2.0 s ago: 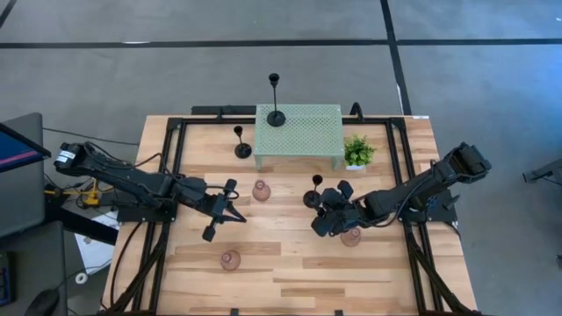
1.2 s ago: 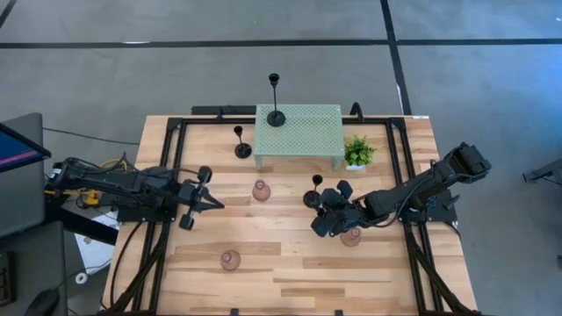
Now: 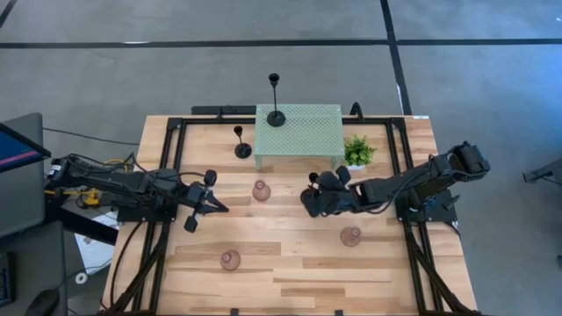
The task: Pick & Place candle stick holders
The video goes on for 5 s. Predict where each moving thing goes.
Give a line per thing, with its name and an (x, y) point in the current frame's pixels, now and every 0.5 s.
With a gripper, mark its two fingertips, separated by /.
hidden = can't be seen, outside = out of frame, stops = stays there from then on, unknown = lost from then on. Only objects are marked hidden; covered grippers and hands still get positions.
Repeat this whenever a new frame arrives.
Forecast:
medium black candlestick holder: (310, 190) (310, 190) (308, 184) (304, 163) (307, 125) (305, 103) stops
robot's right gripper: (308, 186)/(312, 181) (308, 183)/(308, 182) (305, 183)/(305, 183) (298, 153)/(298, 153) (301, 107)/(301, 107) (305, 94)/(305, 94) (298, 93)/(298, 93) (301, 93)/(301, 93) (301, 94)/(301, 94) (299, 95)/(301, 93) (306, 105)/(313, 96)

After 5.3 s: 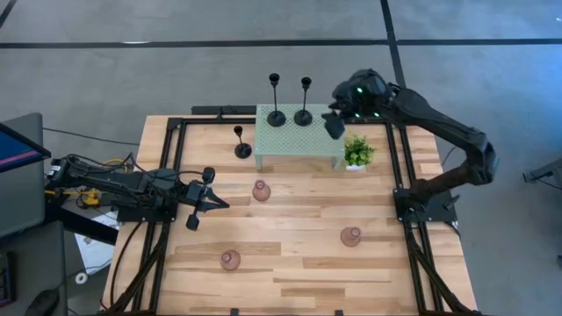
robot's left gripper: (230, 206)/(230, 207) (230, 206)/(230, 207) (231, 203)/(231, 204) (234, 193)/(234, 194) (234, 170)/(234, 170) (232, 157)/(232, 157) (232, 151)/(232, 151) (241, 153)/(241, 153) (239, 149)/(240, 151) (238, 142)/(242, 151) (238, 137)/(245, 147)
robot's right gripper: (321, 117)/(328, 109) (335, 158)/(336, 155) (334, 193)/(334, 193) (318, 208)/(318, 208) (314, 213)/(314, 213) stops

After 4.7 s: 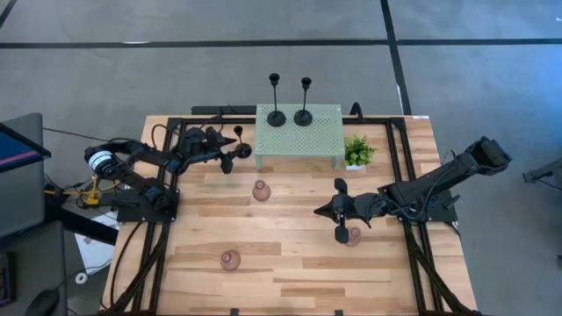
short black candlestick holder: (241, 144) (241, 144) (241, 143) (235, 145) (226, 152) (232, 167) (248, 186) (263, 205) (274, 206) stops
robot's left gripper: (238, 141)/(243, 151) (241, 136)/(248, 146) (243, 140)/(247, 145) (240, 145)/(241, 146) (227, 152)/(227, 152) (234, 169)/(234, 169) (251, 191)/(251, 191) (269, 206)/(268, 207) (280, 208)/(280, 209) stops
robot's right gripper: (314, 213)/(314, 213) (314, 212)/(314, 212) (314, 212)/(314, 212) (314, 212)/(314, 212) (314, 212)/(314, 212) (314, 211)/(314, 211) (310, 206)/(310, 206) (305, 195)/(305, 194) (292, 200)/(293, 192) (273, 200)/(275, 191) (270, 204)/(271, 197)

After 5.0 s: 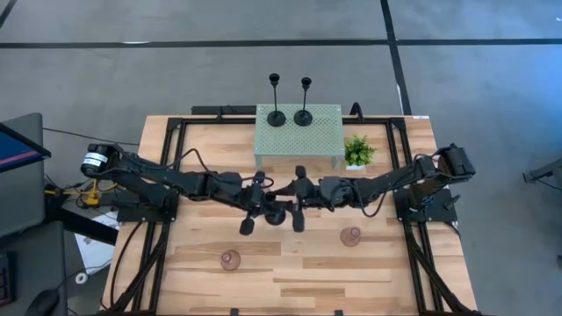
short black candlestick holder: (273, 208) (273, 208) (273, 208) (274, 208) (275, 207) (278, 208) (278, 206) (278, 205) (297, 180) (315, 154) (333, 129)
robot's left gripper: (279, 209)/(279, 210) (279, 209)/(279, 209) (279, 209)/(279, 210) (280, 208)/(280, 209) (281, 208)/(281, 208) (285, 209)/(284, 210) (285, 207)/(284, 208) (284, 205)/(284, 208) (270, 200)/(269, 203) (253, 202)/(253, 203) (244, 201)/(244, 201)
robot's right gripper: (270, 204)/(271, 197) (282, 214)/(281, 206) (274, 213)/(274, 200) (272, 211)/(272, 197) (272, 208)/(271, 198) (271, 206)/(271, 198) (272, 205)/(271, 201) (271, 201)/(271, 201) (280, 191)/(280, 190) (312, 162)/(312, 162) (332, 121)/(332, 121)

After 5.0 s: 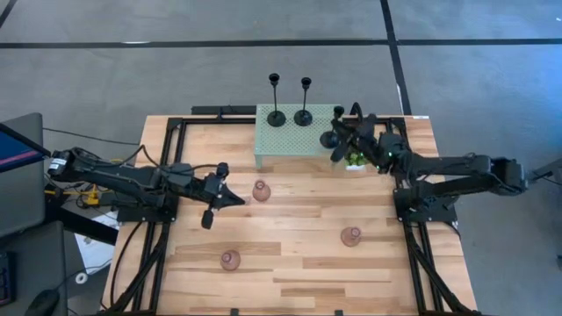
short black candlestick holder: (333, 129) (330, 113) (326, 109) stops
robot's right gripper: (332, 121)/(332, 121) (330, 105)/(330, 105) (325, 100)/(325, 100) (328, 97)/(328, 97) (324, 99)/(328, 97) (323, 107)/(331, 101) (329, 133)/(334, 124) (329, 199)/(327, 192) (321, 210)/(321, 206) (322, 218)/(323, 215) (340, 225)/(341, 222)

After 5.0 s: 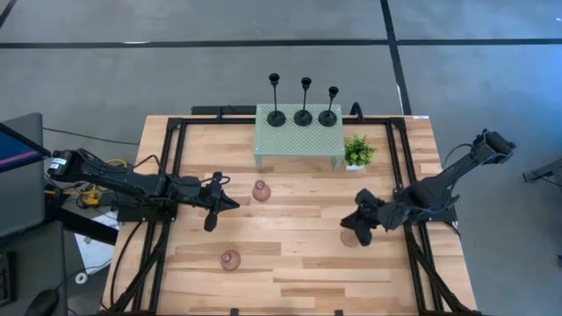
pink glass candle holder: (350, 236) (350, 236) (350, 236) (350, 236) (351, 236) (351, 236) (341, 226) (336, 203) (333, 176) (329, 150) (328, 146)
robot's left gripper: (239, 205)/(239, 205) (239, 205)/(239, 205) (239, 205)/(239, 205) (239, 205)/(239, 205) (239, 205)/(239, 205) (239, 205)/(239, 205) (241, 204)/(241, 204) (259, 205)/(259, 205) (269, 207)/(269, 207) stops
robot's right gripper: (340, 225)/(341, 222) (360, 233)/(360, 233) (359, 231)/(359, 231) (361, 224)/(364, 222) (356, 232)/(361, 228) (357, 231)/(357, 230) (347, 222)/(348, 222) (327, 216)/(327, 216) (327, 199)/(327, 199) (338, 148)/(339, 148) (332, 139)/(333, 138)

